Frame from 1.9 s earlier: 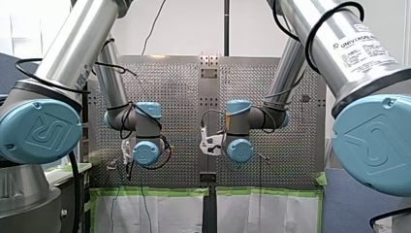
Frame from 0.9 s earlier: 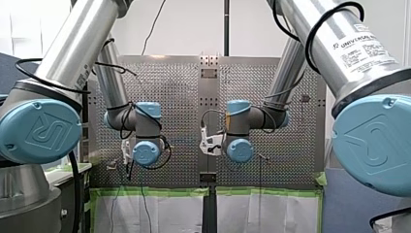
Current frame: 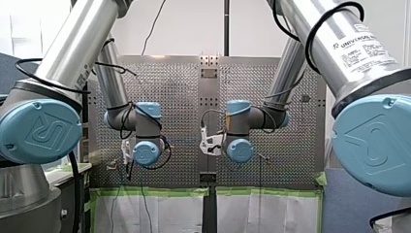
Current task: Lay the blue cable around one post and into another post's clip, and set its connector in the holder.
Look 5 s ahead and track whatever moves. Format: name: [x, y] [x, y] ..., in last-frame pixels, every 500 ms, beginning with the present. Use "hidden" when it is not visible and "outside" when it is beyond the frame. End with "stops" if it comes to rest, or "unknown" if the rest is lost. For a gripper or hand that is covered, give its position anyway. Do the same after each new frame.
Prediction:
blue cable: [143, 190] [143, 191] [142, 191] [141, 191] [138, 192] [143, 183] [142, 174] [141, 165] [138, 159] [131, 151] [123, 143]
robot's left gripper: [161, 142] [162, 143] [162, 143] [162, 143] [162, 144] [166, 135] [163, 122] [160, 104] [147, 96] [138, 84] [127, 68]
robot's right gripper: [223, 138] [223, 138] [223, 138] [216, 149] [218, 171] [220, 158] [217, 132] [214, 105] [207, 94] [202, 85] [197, 75]

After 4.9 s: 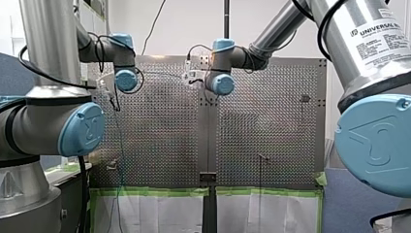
blue cable: [123, 144] [123, 137] [120, 131] [115, 127] [112, 127] [109, 130] [111, 134] [114, 136] [115, 133] [118, 129] [120, 127]
robot's left gripper: [128, 72] [124, 59] [122, 54] [114, 49] [113, 57] [110, 62] [113, 70] [117, 77] [120, 78] [118, 80] [124, 85]
robot's right gripper: [198, 77] [195, 68] [193, 57] [192, 52] [187, 56] [189, 63] [192, 67] [198, 70] [201, 73] [204, 76] [209, 85]

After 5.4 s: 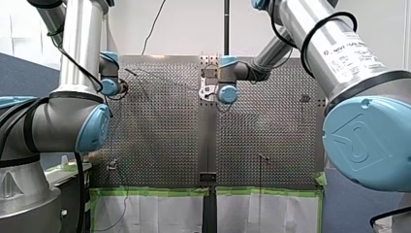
blue cable: [121, 126] [125, 122] [130, 121] [138, 123] [147, 125] [155, 127] [157, 128] [159, 129] [161, 130] [162, 127] [163, 126]
robot's right gripper: [219, 93] [230, 104] [242, 114] [253, 143] [270, 175] [281, 182] [294, 192] [305, 210] [297, 190] [297, 177] [293, 160]

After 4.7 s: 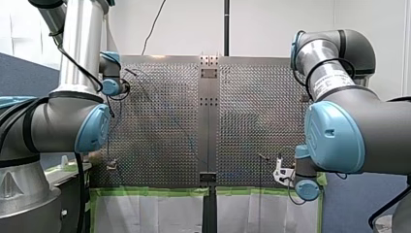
robot's right gripper: [296, 170] [293, 153] [291, 153] [286, 148] [291, 148] [293, 155] stops

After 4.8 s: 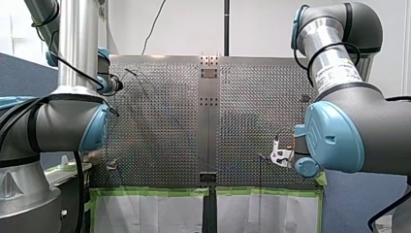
robot's left gripper: [118, 85] [121, 78] [122, 80] [131, 92] [138, 104] [149, 102] [159, 110] [167, 126] [178, 137] [200, 133] [204, 143]

